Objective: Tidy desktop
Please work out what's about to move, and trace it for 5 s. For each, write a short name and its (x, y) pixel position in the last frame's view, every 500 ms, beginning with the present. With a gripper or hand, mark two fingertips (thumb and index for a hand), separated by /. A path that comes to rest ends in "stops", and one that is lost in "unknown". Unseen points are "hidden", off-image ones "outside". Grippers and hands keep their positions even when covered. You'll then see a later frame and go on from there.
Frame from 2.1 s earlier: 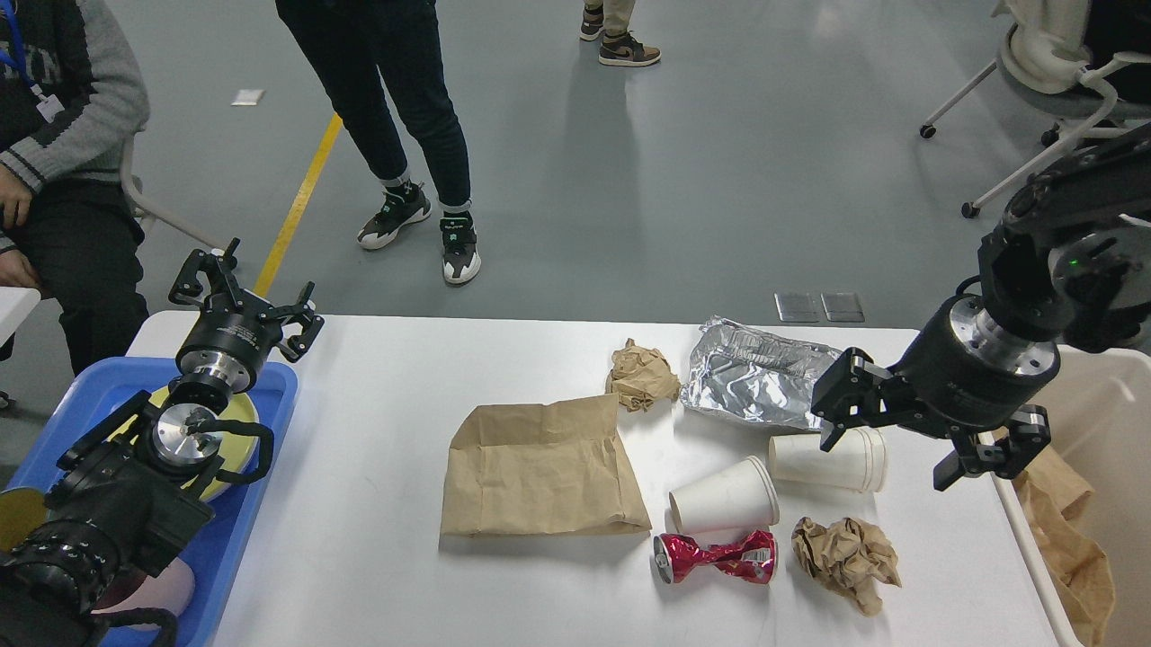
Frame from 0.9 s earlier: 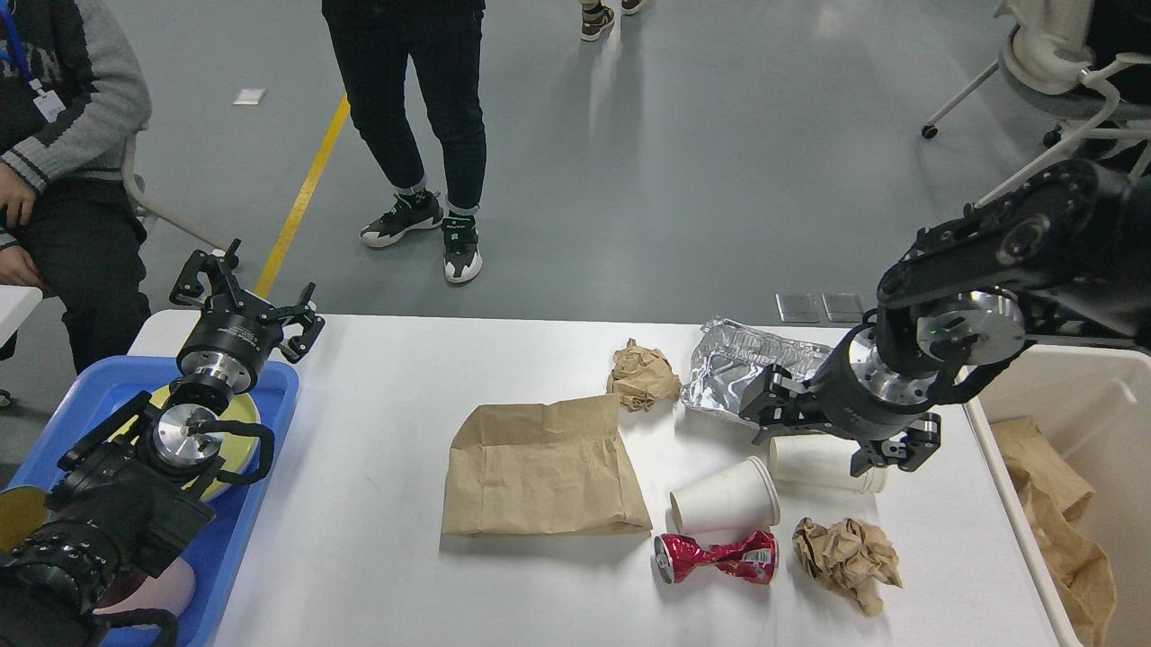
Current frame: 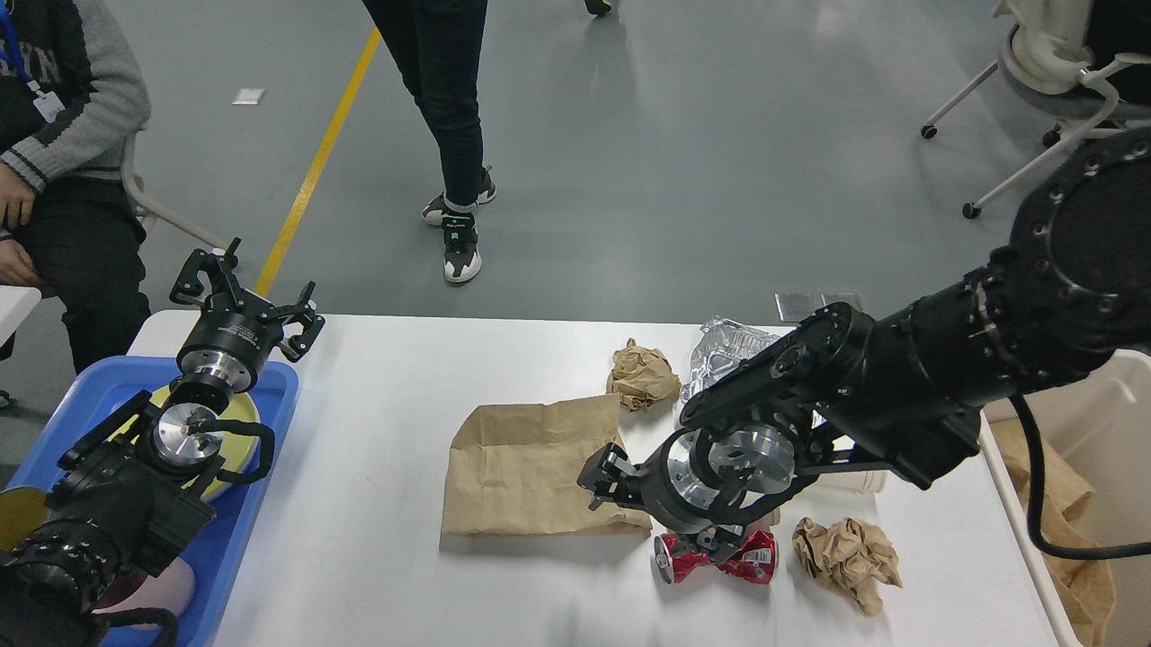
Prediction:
flat brown paper bag: (543, 471) (543, 471) (543, 470) (531, 457) (534, 452) (511, 479) (738, 353) (937, 325) (1085, 366) (1094, 431) (1075, 489)
robot's right gripper: (594, 505)/(668, 546) (561, 488)/(612, 551) (559, 457)/(588, 524) (566, 480)/(566, 480) (554, 489)/(554, 489) (532, 463)/(532, 463) (752, 340)/(752, 340) (1003, 281)/(1003, 281) (1112, 382)/(1112, 382) (1080, 428)/outside (1070, 430)/outside

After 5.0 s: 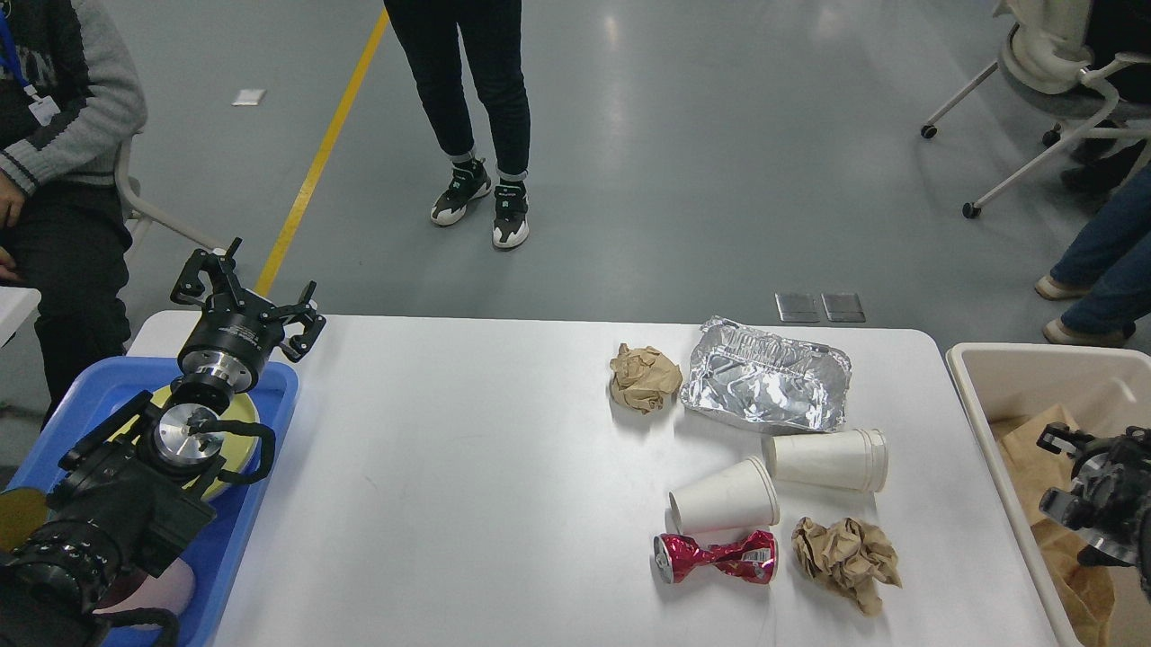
crumpled brown paper wad: (847, 559) (847, 559) (847, 559) (846, 559) (841, 562) (835, 564) (823, 543) (839, 504) (825, 433) (770, 366) (899, 353)
robot's right gripper: (1070, 430)/outside (984, 353)/(1045, 402) (730, 326)/(805, 347) (713, 464)/(794, 463) (840, 521)/(922, 535) (810, 549)/(884, 578) (815, 558)/(815, 558) (839, 515)/(839, 515) (861, 418)/(861, 418) (744, 387)/(744, 387) (895, 361)/(895, 361)

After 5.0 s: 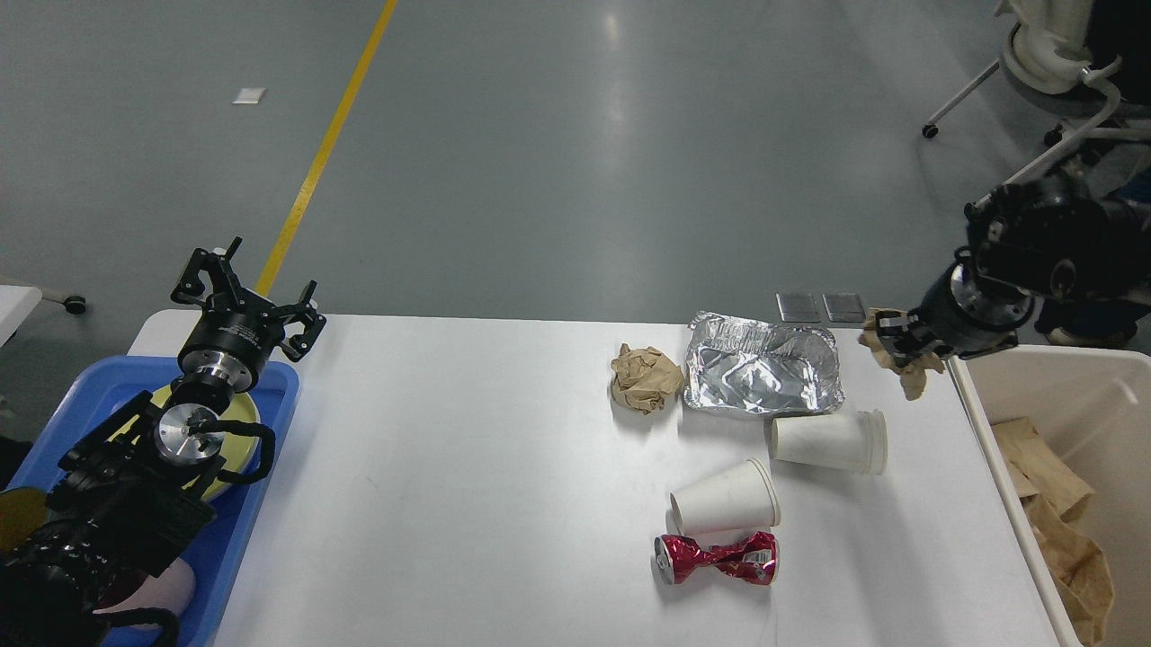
crumpled brown paper wad: (903, 352) (1089, 359) (1111, 392) hidden hidden hidden hidden hidden hidden hidden hidden
white paper cup: (831, 442) (830, 458) (828, 446) (829, 455) (831, 456) (830, 450) (833, 461) (832, 462) (831, 471) stops
robot's right gripper: (900, 361)/(900, 361) (1067, 378)/outside (1077, 390)/outside (1064, 356)/(1148, 388) (942, 266)/(1015, 298) (714, 399)/(798, 409) (752, 415)/(828, 426) (808, 374)/(867, 412) (812, 383)/(857, 429) (815, 401)/(815, 401) (811, 395)/(811, 395)

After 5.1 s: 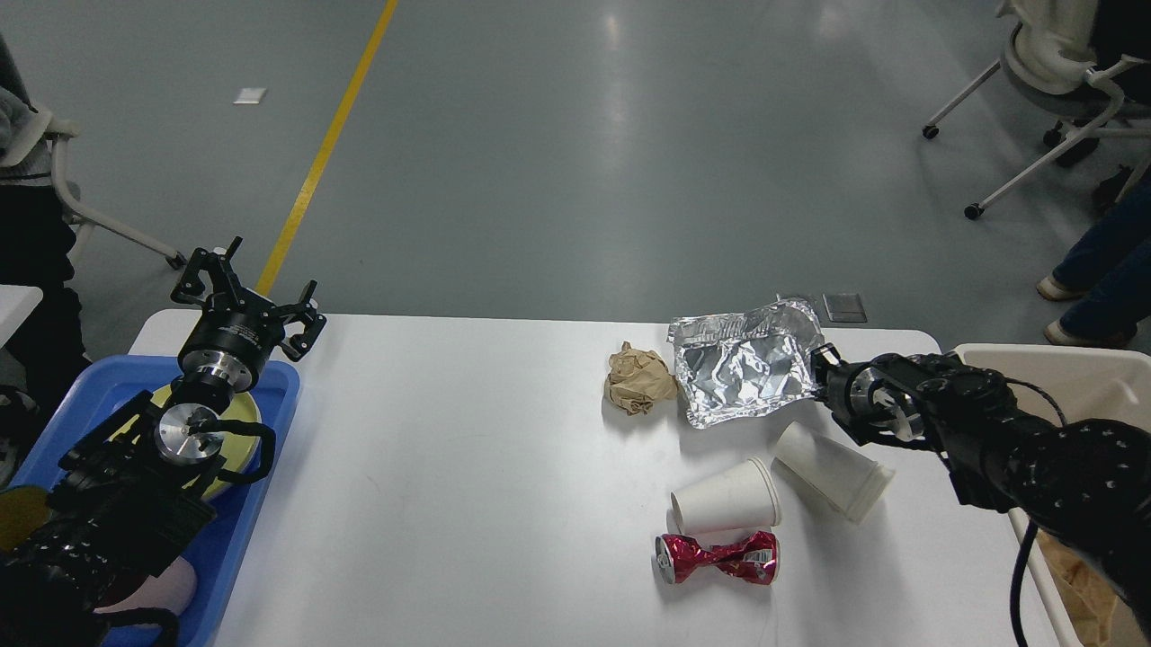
aluminum foil tray: (748, 363) (790, 245) (632, 393) (856, 350) (1035, 379) (1076, 484) (1103, 534) stops
robot's right gripper: (818, 391)/(818, 391) (879, 196)/(879, 196) (707, 317)/(707, 317) (927, 321)/(927, 321) outside outside (1118, 303)/outside (833, 235)/(901, 266) (663, 350)/(736, 360) (656, 364)/(717, 390) (621, 360)/(669, 403)

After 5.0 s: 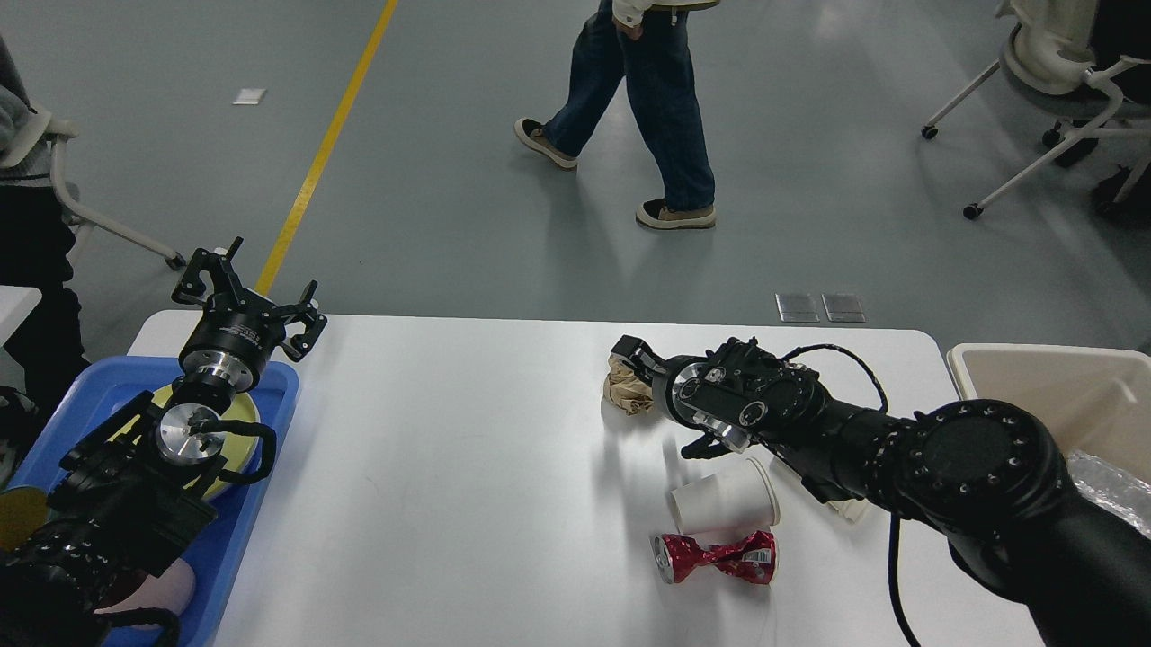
robot's right gripper: (621, 361)/(668, 404) (624, 367)/(665, 416) (624, 373)/(662, 422) (623, 373)/(661, 422) (623, 375)/(661, 423) (624, 375)/(662, 424) (659, 377)/(699, 427) (706, 328)/(761, 371) (735, 434)/(816, 432) (772, 478)/(855, 473) (804, 538)/(888, 552)

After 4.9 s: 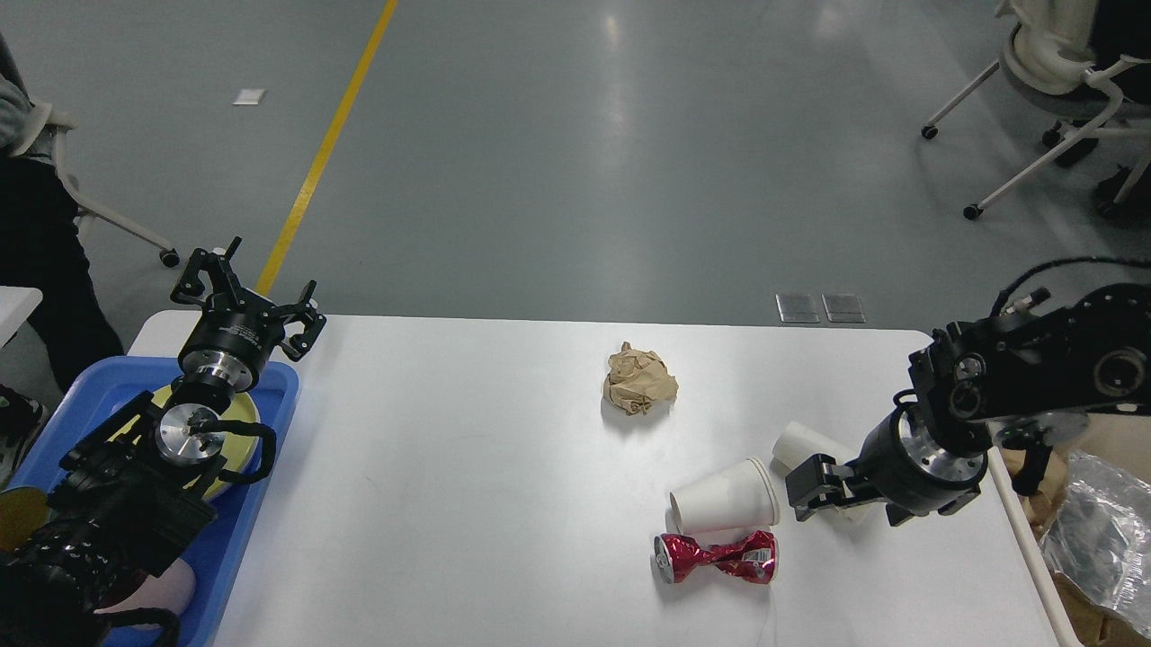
crumpled brown paper ball: (640, 379) (640, 379) (640, 379) (640, 379) (675, 412) (735, 443) stops
crushed red can: (716, 557) (716, 557) (716, 557) (716, 557) (716, 561) (718, 559) (776, 466) (897, 419) (1098, 400) (1041, 472) hidden
person's hand: outside (7, 201)/(2, 223) (39, 63)/(53, 73) (209, 140)/(225, 167) (622, 398)/(645, 364) (626, 281)/(630, 296) (587, 142)/(586, 163) (580, 73)/(578, 93) (535, 21)/(527, 38) (536, 32)/(530, 50) (536, 34)/(534, 52)
robot's right gripper: (801, 519)/(886, 523) (738, 495)/(810, 536) (717, 525)/(782, 577) (725, 525)/(777, 587) (746, 567)/(751, 574) (746, 577)/(746, 577) (823, 462)/(823, 462) (911, 384)/(911, 384) outside (1089, 415)/outside (1029, 357)/(1112, 383)

